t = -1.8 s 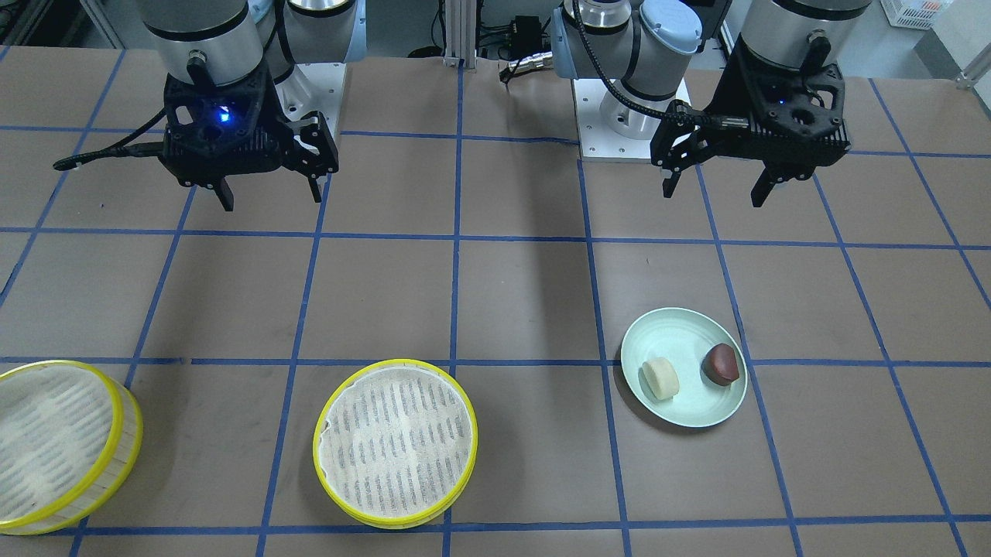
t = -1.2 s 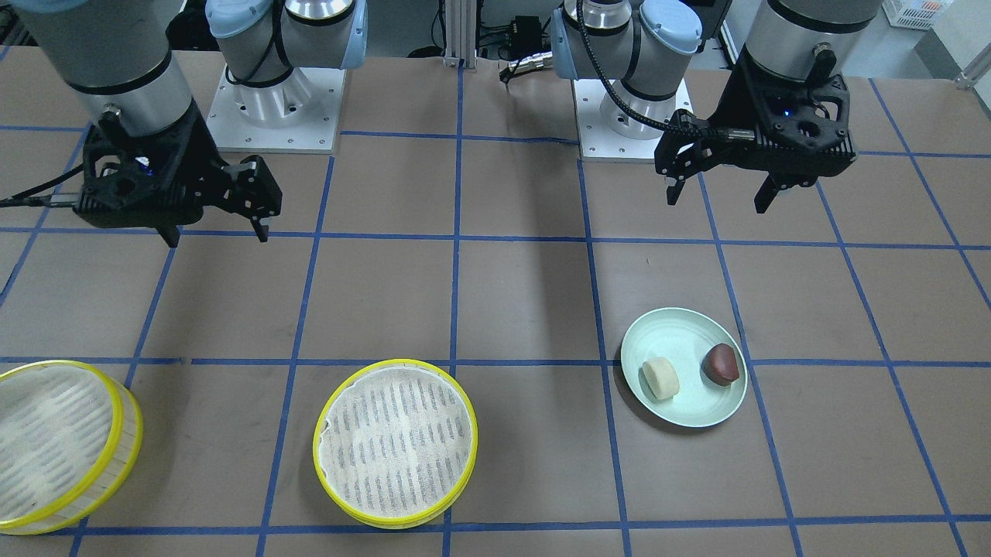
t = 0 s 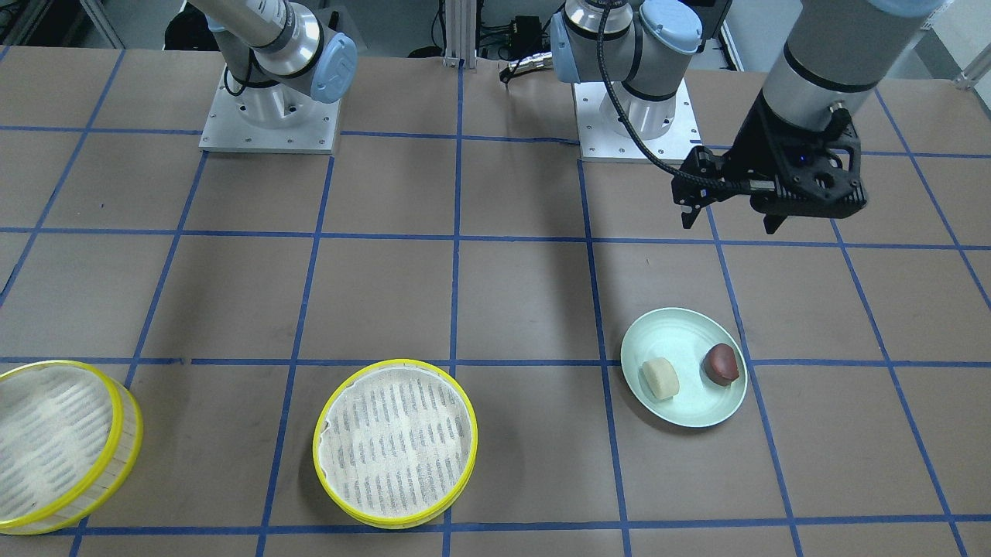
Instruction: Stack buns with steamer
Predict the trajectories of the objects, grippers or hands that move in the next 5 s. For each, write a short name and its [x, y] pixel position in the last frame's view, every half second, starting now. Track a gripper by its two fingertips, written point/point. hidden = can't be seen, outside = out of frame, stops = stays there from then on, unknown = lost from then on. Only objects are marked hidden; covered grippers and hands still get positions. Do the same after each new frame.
yellow-rimmed steamer tray: [53, 447] [53, 447] [53, 447] [56, 435] [59, 421] [50, 411] [51, 401] [64, 392] [84, 386] [123, 388] [163, 388]
white bun: [661, 378] [661, 378] [661, 378] [661, 378] [662, 380] [672, 403] [631, 416] [533, 419] [457, 422] stops
robot's left gripper: [760, 235]/[688, 230] [762, 300]/[698, 300] [724, 343]/[667, 345] [700, 373]/[648, 376] [681, 383]/[645, 386] [677, 399]/[671, 400] [622, 427]/[617, 428] [497, 418]/[493, 419] [445, 417]/[441, 418] [442, 424]/[425, 427] [464, 417]/[409, 428]
robot's right gripper: outside outside outside outside outside outside outside outside outside [41, 384]/[33, 384] [58, 379]/[50, 378]

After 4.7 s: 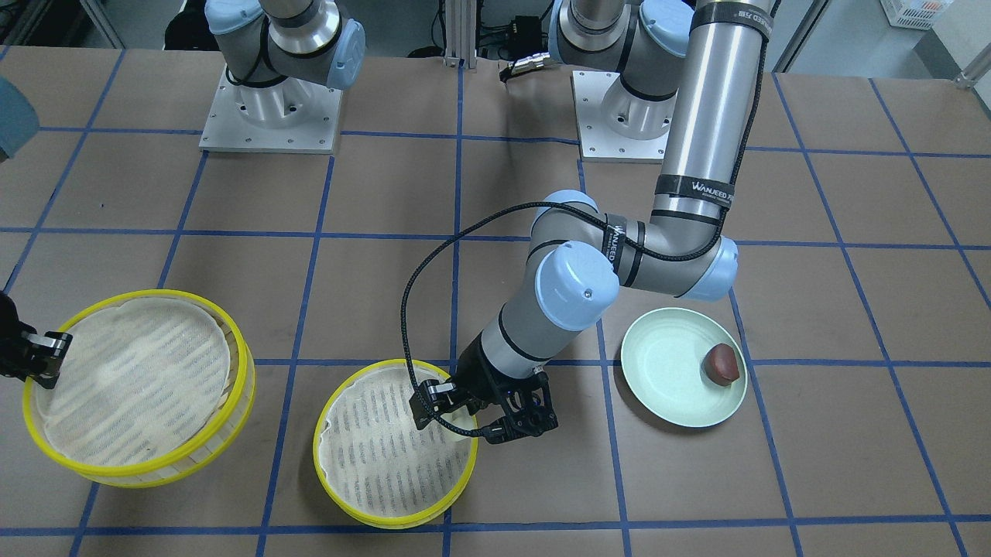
yellow-rimmed steamer tray: [139, 388] [180, 387] [220, 386] [260, 385] [315, 399] [371, 414] [397, 425] [390, 430] stops
brown bun: [722, 364] hidden hidden hidden hidden hidden [722, 364] [721, 364] [718, 365] [720, 374] [724, 388]
robot's left gripper: [452, 422]/[416, 429] [463, 416]/[408, 428] [491, 420]/[432, 431] [655, 420]/[592, 427] [748, 394]/[692, 400] [749, 379]/[698, 383] [741, 378]/[691, 381] [736, 378]/[689, 380] [724, 376]/[689, 376] [715, 381]/[705, 382] [737, 397]/[729, 397]
robot's right gripper: [52, 383]/[44, 382] [61, 377]/[53, 376] [85, 378]/[77, 377] [169, 377]/[162, 377] [286, 386]/[279, 386] [326, 400]/[320, 400] [317, 422]/[311, 422] stops

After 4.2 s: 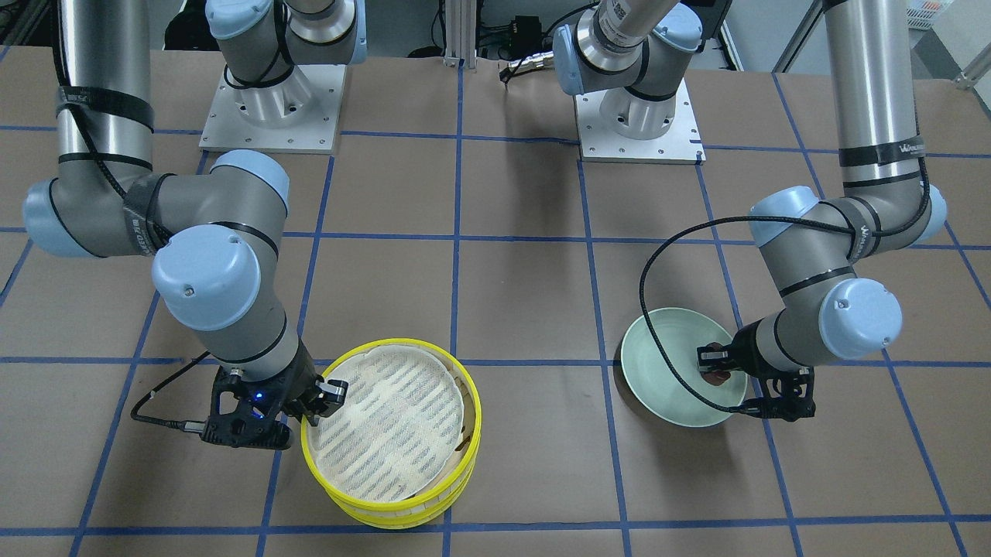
brown bun: [717, 365] [721, 379] [725, 392] [723, 403] [696, 407] [630, 409] [563, 411] [499, 414] [464, 422] [444, 428] [441, 433]
robot's left gripper: [717, 376]/[694, 377] [719, 385]/[711, 385] [739, 400]/[732, 401] [720, 409]/[714, 410] [701, 409]/[695, 411] [687, 409]/[681, 411] [609, 414]/[603, 417] [499, 415]/[493, 417] [457, 425]/[450, 427] [466, 418]/[431, 433] [480, 411]/[423, 432]
robot's right gripper: [318, 419]/[311, 418] [317, 418]/[310, 418] [321, 419]/[305, 418] [323, 430]/[301, 427] [330, 434]/[282, 428] [327, 354]/[254, 347] [308, 218]/[231, 211] [297, 169]/[218, 159] [294, 186]/[211, 182] [296, 196]/[212, 195] [297, 196]/[213, 195]

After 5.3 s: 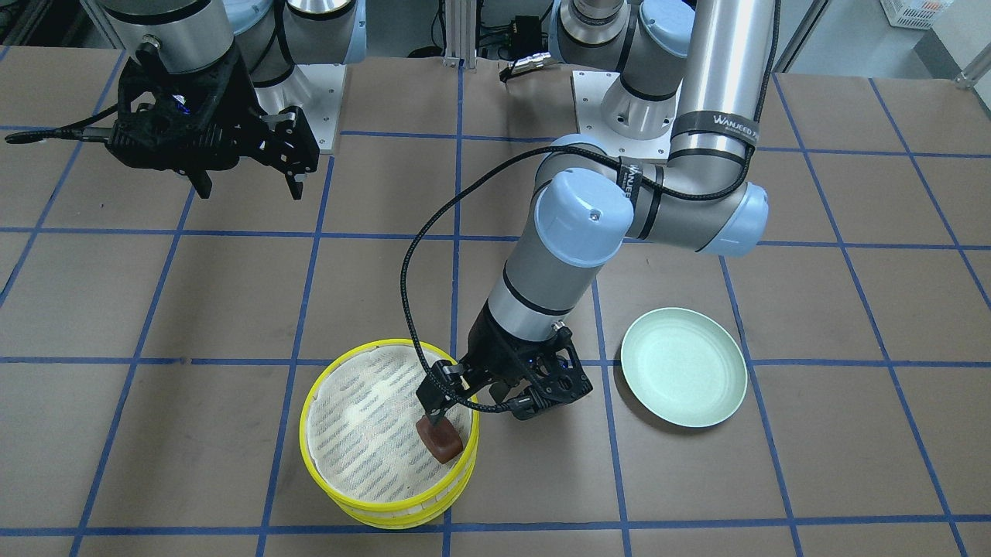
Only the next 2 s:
robot's left gripper: [491, 404]/[432, 423] [587, 376]/[522, 384] [697, 311]/[626, 309] [725, 232]/[654, 232] [750, 198]/[679, 201]

